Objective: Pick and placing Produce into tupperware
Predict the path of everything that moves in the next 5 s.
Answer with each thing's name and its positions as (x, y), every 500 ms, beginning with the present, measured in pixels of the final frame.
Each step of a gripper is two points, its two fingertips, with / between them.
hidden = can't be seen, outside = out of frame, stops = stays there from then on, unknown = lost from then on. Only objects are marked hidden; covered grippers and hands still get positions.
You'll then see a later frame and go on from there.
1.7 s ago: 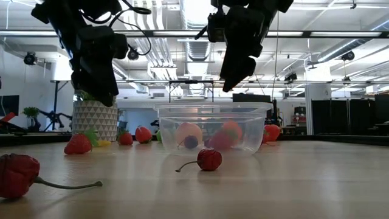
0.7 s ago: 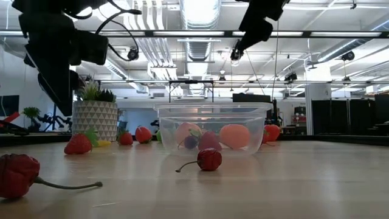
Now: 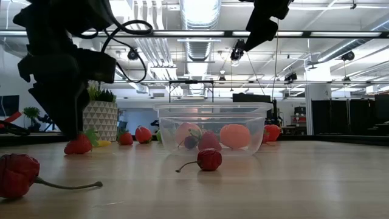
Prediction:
large red strawberry: (81, 143) (81, 143) (90, 132) (128, 98) (182, 87) (184, 139) stops
large red strawberry: (207, 141) (207, 141) (207, 141) (207, 141) (208, 141) (213, 140) (219, 140) (225, 140) (230, 139) stops
dark purple cherry: (191, 142) (191, 142) (191, 142) (191, 142) (191, 142) (193, 142) (200, 142) (206, 142) (211, 142) stops
robot's left gripper: (80, 140)/(75, 138) (81, 146)/(77, 147) (81, 146)/(79, 147) (134, 91)/(133, 87) (188, 89)/(188, 85) (189, 89)/(192, 79) (149, 71)/(151, 63) (131, 57)/(132, 52) (121, 66)/(122, 65) (117, 75)/(118, 76) (118, 74)/(119, 75)
robot's right gripper: (248, 32)/(246, 50) (249, 32)/(245, 50) (251, 33)/(247, 51) (264, 4)/(254, 30) (275, 9)/(263, 35) (277, 9)/(266, 35) outside/(250, 26) (262, 64)/(264, 71) (268, 117)/(262, 113) (265, 138)/(259, 133) (262, 145)/(257, 141)

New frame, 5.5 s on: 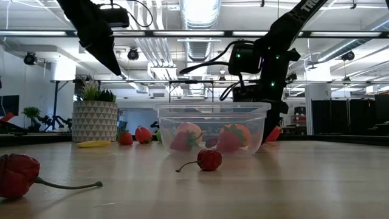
long-stemmed red cherry: (256, 142) (256, 142) (256, 138) (245, 98) (228, 95) (209, 130) (202, 144) stops
small yellow banana: (94, 144) (94, 144) (94, 144) (94, 144) (94, 144) (94, 144) (94, 144) (94, 144) (94, 144) (92, 144) (100, 134)
robot's left gripper: (119, 74)/(120, 74) (119, 74)/(120, 74) (119, 74)/(120, 74) (122, 73)/(123, 73) (127, 70)/(130, 69) (123, 74)/(128, 70) (81, 126)/(90, 127) (87, 145)/(94, 148) (92, 146)/(96, 146) (93, 146)/(96, 146) (95, 143)/(95, 143)
robot's right gripper: (259, 144)/(257, 141) (261, 147)/(260, 145) (260, 146)/(259, 145) (244, 104)/(245, 106) (228, 73)/(228, 79) (224, 61)/(226, 70) (236, 49)/(242, 55) (238, 52)/(244, 58) (238, 53)/(244, 58) stops

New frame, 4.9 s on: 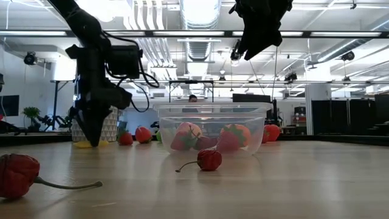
small yellow banana: (91, 144) (139, 91) (184, 65) hidden (213, 145) stops
robot's left gripper: (93, 146)/(93, 146) (148, 88)/(148, 88) (198, 73)/(198, 73) (205, 92)/(214, 79) (165, 66)/(176, 52) (137, 45)/(145, 38) (127, 50)/(136, 47) (129, 53)/(138, 49) stops
robot's right gripper: (240, 54)/(246, 60) (243, 46)/(248, 52) (267, 27)/(272, 35) (287, 44)/(293, 50) (277, 92)/(288, 93) (266, 110)/(277, 110) (259, 108)/(280, 109) (263, 126)/(285, 126) (259, 133)/(279, 133) (264, 138)/(281, 137) (265, 138)/(280, 136)

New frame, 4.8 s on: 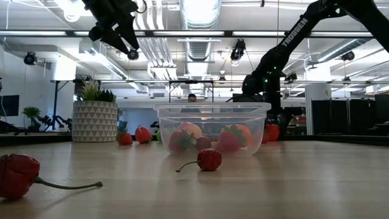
large red strawberry: (230, 139) (230, 139) (230, 139) (230, 139) (204, 140) (199, 141) stops
round red tomato: (271, 133) (263, 124) (233, 58) (237, 108) (238, 129) (238, 134) stops
small red strawberry: (125, 138) (125, 138) (125, 138) (125, 138) (125, 138) (125, 138) (125, 138) (125, 138) (137, 124) (156, 101) (175, 78)
robot's left gripper: (129, 53)/(138, 49) (129, 53)/(138, 49) (129, 54)/(137, 50) (127, 58)/(135, 55) (125, 79)/(131, 78) (123, 123)/(119, 127) (130, 125)/(127, 129) (130, 133)/(124, 139) (127, 141)/(122, 145) (130, 135)/(127, 137) (180, 84)/(177, 80)
robot's right gripper: (265, 138)/(281, 136) (257, 129)/(272, 129) (233, 59)/(236, 75) (240, 83)/(240, 97) (238, 84)/(246, 89) (243, 54)/(256, 55) (256, 35)/(270, 39) (257, 36)/(271, 39) (256, 44)/(268, 45) (255, 43)/(267, 45) (249, 40)/(264, 46)

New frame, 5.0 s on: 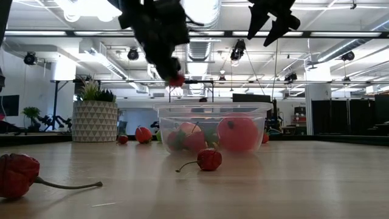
small red strawberry: (175, 78) (193, 65) (186, 132) stops
small red strawberry: (263, 137) (263, 137) (263, 137) (263, 137) (263, 137) (263, 137) (263, 137) (264, 137) (264, 136) (257, 117) (233, 72)
robot's left gripper: (180, 84)/(177, 80) (197, 73)/(195, 65) (190, 84)/(200, 67) (121, 93)/(135, 89) (115, 104)/(127, 104) (122, 105)/(134, 104) (125, 105)/(136, 104) stops
robot's right gripper: (249, 40)/(264, 46) (252, 40)/(266, 49) (267, 47)/(278, 52) (268, 72)/(286, 77) (259, 118)/(278, 120) (256, 132)/(276, 133) (256, 136)/(274, 137) (260, 142)/(275, 143) (260, 141)/(269, 142) (251, 123)/(260, 126) (228, 63)/(232, 76)

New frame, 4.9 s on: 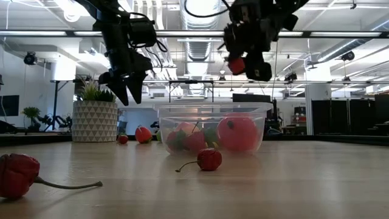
small red strawberry: (236, 64) (220, 106) (211, 132) stops
dark red cherry: (123, 139) (123, 139) (123, 139) (123, 139) (123, 139) (127, 135) (148, 112) (182, 88) hidden hidden hidden
robot's left gripper: (127, 105)/(138, 103) (128, 105)/(139, 102) (104, 118)/(121, 118) (112, 132)/(128, 132) (121, 138)/(131, 139) (121, 141)/(126, 142) (155, 104)/(158, 101) (181, 97)/(187, 90) (179, 97)/(193, 80) (152, 73)/(159, 65) (133, 46)/(141, 38)
robot's right gripper: (230, 62)/(234, 74) (228, 73)/(233, 91) (217, 48)/(230, 60) (219, 53)/(233, 64) (220, 54)/(233, 65) (222, 55)/(235, 66) (230, 62)/(243, 71) (242, 62)/(254, 70) (256, 48)/(266, 57) (256, 57)/(268, 63) (255, 81)/(271, 87)

